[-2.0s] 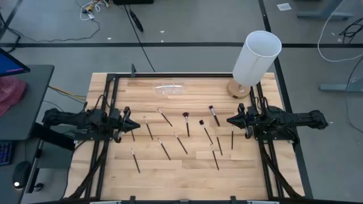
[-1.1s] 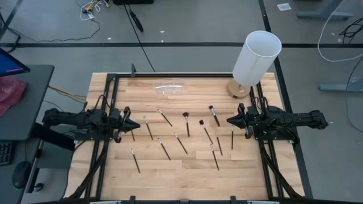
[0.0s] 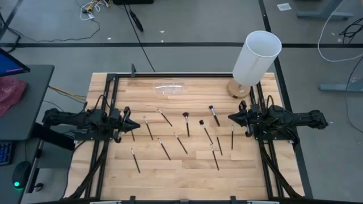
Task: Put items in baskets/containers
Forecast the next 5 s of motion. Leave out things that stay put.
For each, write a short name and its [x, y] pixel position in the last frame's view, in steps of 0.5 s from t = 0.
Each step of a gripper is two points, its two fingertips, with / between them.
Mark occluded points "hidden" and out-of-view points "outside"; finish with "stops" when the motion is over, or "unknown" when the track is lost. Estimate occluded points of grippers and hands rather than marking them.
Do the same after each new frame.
round-headed makeup brush: [206, 131] [206, 131] [206, 131] [206, 131] [206, 131] [205, 132] [204, 131] [200, 131] [196, 130] [192, 131] [191, 134]
thin black makeup brush: [218, 143] [218, 143] [218, 143] [218, 143] [218, 143] [225, 142] [230, 144] stops
robot's left gripper: [140, 126]/[140, 126] [140, 126]/[140, 126] [140, 126]/[140, 126] [140, 126]/[140, 126] [140, 126]/[140, 126] [140, 126]/[140, 126] [140, 126]/[140, 126] [140, 126]/[140, 126] [139, 121]/[139, 121] [142, 118]/[142, 118] [164, 127]/[164, 128]
robot's right gripper: [229, 115]/[229, 114] [221, 120]/[221, 119] [214, 128]/[215, 123] [203, 132]/[206, 126] [203, 129]/[206, 126] [204, 127]/[204, 127] [197, 129]/[197, 128] [194, 129]/[194, 128] [189, 129]/[189, 129] [187, 127]/[187, 127] [183, 134]/[183, 133]

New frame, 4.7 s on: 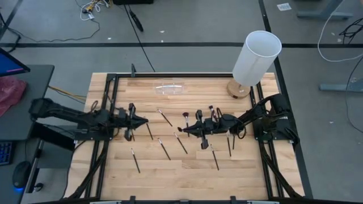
round-headed makeup brush: [191, 132] [191, 135] [192, 138] [194, 141] [195, 143] [186, 135] [167, 109] [153, 75] [154, 78] [157, 83] [157, 84]
robot's left gripper: [149, 121]/[149, 121] [177, 131]/[177, 135] [184, 136]/[181, 146] [186, 141]/[184, 148] [185, 146]/[184, 147] [183, 145]/[183, 145] [167, 101]/[168, 101] [153, 73]/[153, 73] [157, 75]/[157, 76] [158, 78]/[159, 78] [157, 78]/[159, 79]
robot's right gripper: [184, 131]/[184, 131] [184, 136]/[184, 136] [187, 144]/[187, 144] [187, 144]/[187, 144] [187, 144]/[187, 144] [186, 143]/[185, 141] [186, 138]/[186, 134] [185, 139]/[185, 135] stops

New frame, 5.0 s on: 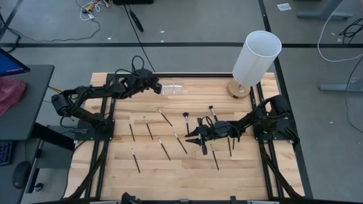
thin black makeup brush: [214, 157] [214, 157] [214, 157] [214, 157] [215, 157] [215, 157] [216, 157] [217, 154] [217, 153] [209, 152] [209, 148]
robot's left gripper: [157, 78]/[159, 79] [154, 76]/[157, 78] [151, 72]/[154, 74] [165, 95]/[167, 99] [176, 114]/[178, 118] [179, 116]/[181, 120] [180, 115]/[182, 120] [180, 117]/[182, 121] [181, 120]/[183, 125] [184, 132]/[184, 137] [188, 144]/[188, 149]
robot's right gripper: [185, 141]/[185, 137] [185, 139]/[185, 136] [185, 138]/[185, 134] [187, 136]/[188, 131] [211, 151]/[213, 145] [211, 156]/[215, 150] [210, 153]/[212, 149] [213, 151]/[214, 150] [212, 150]/[212, 150] [201, 150]/[201, 150] [197, 151]/[197, 151]

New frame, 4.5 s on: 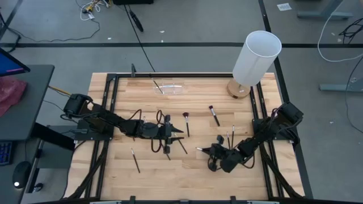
thin black makeup brush: [209, 152] [209, 148] [209, 145] [209, 145] [209, 145] [209, 145] [209, 145] [200, 135] [190, 125] [181, 112] [168, 86]
robot's left gripper: [184, 132]/[184, 137] [188, 144]/[188, 149] [195, 141]/[194, 148] [199, 139]/[198, 147] [199, 142]/[198, 146] [200, 140]/[199, 145] [203, 142]/[202, 147] [202, 145]/[202, 147] [200, 146]/[200, 147] [182, 104]/[182, 105] [166, 75]/[167, 75]
robot's right gripper: [201, 150]/[201, 150] [197, 151]/[197, 151] [203, 145]/[203, 145] [202, 145]/[202, 145] [202, 145]/[202, 145] [202, 145]/[202, 145] [202, 145]/[202, 145] [202, 145]/[202, 145] [202, 146]/[201, 144] [202, 140]/[202, 136] [202, 137]/[203, 134]

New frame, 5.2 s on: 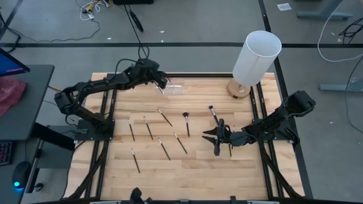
thin black makeup brush: [163, 75] [166, 80] [166, 82] stops
thin black makeup brush: [229, 144] [229, 144] [229, 144] [229, 144] [229, 144] [229, 144] [230, 144] [227, 145] [221, 147] stops
thin black makeup brush: [233, 137] [233, 137] [233, 137] [233, 137] [233, 137] [233, 137] [234, 138] [239, 140] [244, 141] [247, 142] [249, 142]
robot's left gripper: [165, 73]/[165, 74] [168, 80]/[169, 81] [168, 81]/[169, 82] [164, 76]/[168, 79] [175, 87]/[177, 91] [186, 112]/[188, 117] [194, 122]/[195, 127] stops
robot's right gripper: [202, 136]/[203, 132] [202, 135]/[203, 132] [202, 135]/[202, 132] [202, 135]/[202, 132] [201, 132]/[202, 128] [217, 139]/[221, 133] [226, 140]/[231, 136] [222, 141]/[224, 139] [209, 146]/[209, 144] [208, 146]/[209, 142] [214, 149]/[215, 144]

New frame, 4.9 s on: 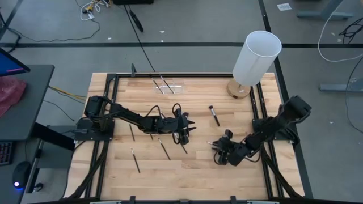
thin black makeup brush: [220, 147] [219, 147] [218, 148] [210, 147] [204, 147] [203, 147] [202, 147] [196, 131] [180, 90] [171, 78] [172, 80]
robot's left gripper: [195, 123]/[196, 127] [195, 123]/[196, 127] [194, 128]/[195, 132] [190, 134]/[190, 139] [196, 142]/[194, 150] [196, 145]/[194, 151] [196, 147]/[196, 149] [194, 139]/[194, 139] [182, 88]/[183, 89] [171, 75]/[172, 75] [174, 79]/[174, 79]
robot's right gripper: [214, 149]/[215, 144] [214, 145]/[215, 144] [212, 146]/[212, 146] [203, 147]/[203, 147] [197, 148]/[197, 148] [197, 148]/[197, 148] [197, 148]/[197, 147] [199, 143]/[199, 140] [204, 132]/[205, 128] [203, 118]/[205, 114] [201, 113]/[203, 110]

